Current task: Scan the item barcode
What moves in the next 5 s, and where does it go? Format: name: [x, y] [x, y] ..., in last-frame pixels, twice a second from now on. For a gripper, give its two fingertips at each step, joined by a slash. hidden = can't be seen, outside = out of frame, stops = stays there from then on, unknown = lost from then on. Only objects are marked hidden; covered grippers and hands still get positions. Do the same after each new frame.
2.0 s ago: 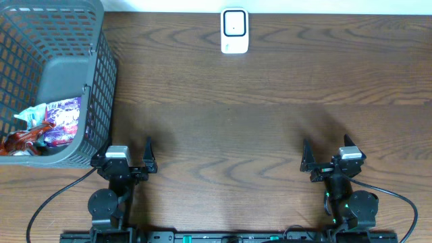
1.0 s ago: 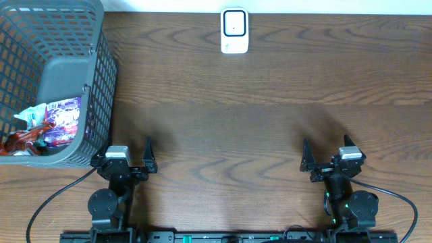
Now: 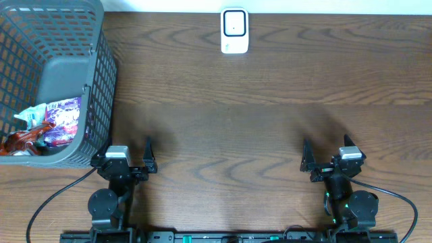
robot's left gripper: [112, 138]/[148, 138] [112, 138]/[148, 138] [112, 138]/[148, 138] [112, 138]/[148, 138] [112, 138]/[148, 138] [112, 138]/[148, 138] [113, 137]/[148, 138] [140, 130]/[166, 142] [92, 91]/[134, 105] [15, 70]/[49, 44] [29, 98]/[54, 70]

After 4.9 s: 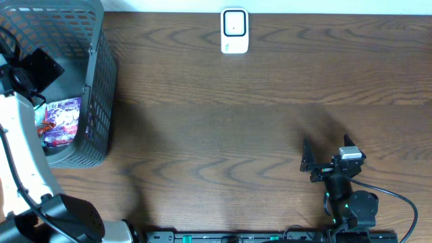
purple snack packet: [62, 122] [62, 122] [63, 122] [65, 119] [66, 115] [65, 114] [65, 114] [73, 120] [81, 129] [74, 121] [67, 81]
red snack bar: [28, 137] [28, 137] hidden hidden hidden [28, 137] [28, 137] hidden hidden hidden [49, 129]
teal snack packet: [34, 122] [34, 122] hidden hidden hidden hidden hidden hidden hidden hidden [42, 130]
robot's left gripper: [24, 94]/[52, 67] [42, 109]/[62, 80] [61, 127]/[75, 104] [62, 120]/[75, 98] [60, 113]/[74, 88] [49, 104]/[59, 79] [51, 104]/[58, 72] [67, 128]/[77, 100] [70, 136]/[82, 109] [77, 126]/[78, 124] [16, 56]/[17, 53]

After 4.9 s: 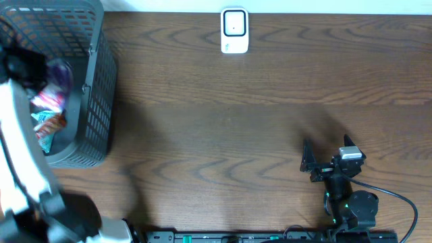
purple snack packet: [53, 86] [124, 60] [195, 53] [226, 81] [244, 99] stops
red snack bar: [46, 128] [59, 134] [70, 140] [70, 140] hidden hidden [73, 140] stops
robot's left gripper: [33, 70]/[34, 66] [58, 13]/[61, 11] [199, 49]/[203, 49] [221, 87]/[247, 87] [140, 33]/[174, 23] [14, 95]/[36, 66] [53, 133]/[63, 107] [67, 141]/[75, 123] [65, 128]/[66, 127] [22, 114]/[28, 79] [54, 137]/[64, 107]

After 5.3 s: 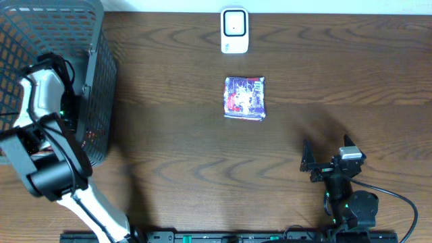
red snack bar: [74, 139] [75, 137] [74, 134] [75, 132] [76, 131] [73, 121] [64, 86] [105, 61] [185, 84] hidden [189, 91]
robot's left gripper: [70, 144]/[79, 117] [76, 133]/[78, 127] [71, 128]/[76, 120] [68, 145]/[80, 117] [78, 143]/[86, 115] [79, 130]/[80, 125] [30, 76]/[31, 74] [122, 47]/[124, 46] [184, 81]/[194, 81] [160, 59]/[185, 58] [15, 63]/[45, 40]

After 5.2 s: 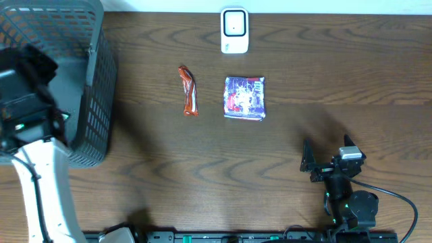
red snack bar: [189, 91] [189, 91] [189, 91] [189, 91] [189, 91] [189, 91] [191, 90] [196, 87] [199, 86] stops
teal snack packet: [44, 130] [44, 130] [44, 130] [44, 130] [42, 132] [68, 70] [88, 24] hidden hidden hidden [174, 87]
robot's left gripper: [3, 76]/[28, 51] [23, 110]/[51, 87] [32, 116]/[65, 110] [38, 123]/[65, 121] [47, 121]/[50, 121] [20, 34]/[25, 33] [146, 36]/[151, 35] [172, 80]/[178, 80] [148, 52]/[178, 49] outside/[27, 48] [13, 131]/[27, 97]

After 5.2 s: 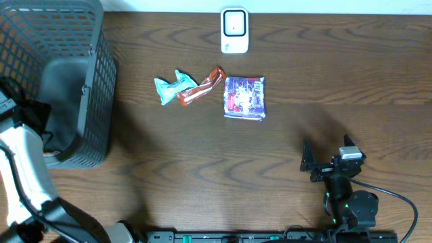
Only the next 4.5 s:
small orange packet: [44, 153] [47, 154] [50, 155] [51, 152] [51, 147] [15, 24] [162, 35] [195, 86] [208, 107] [208, 107]
robot's left gripper: [25, 149]/[36, 115] [44, 164]/[54, 134] [42, 159]/[48, 135] [45, 157]/[51, 140] [45, 145]/[46, 142] [13, 23]/[15, 19] [166, 42]/[170, 41] [185, 76]/[200, 73] [166, 72]/[189, 66] [151, 98]/[180, 88]

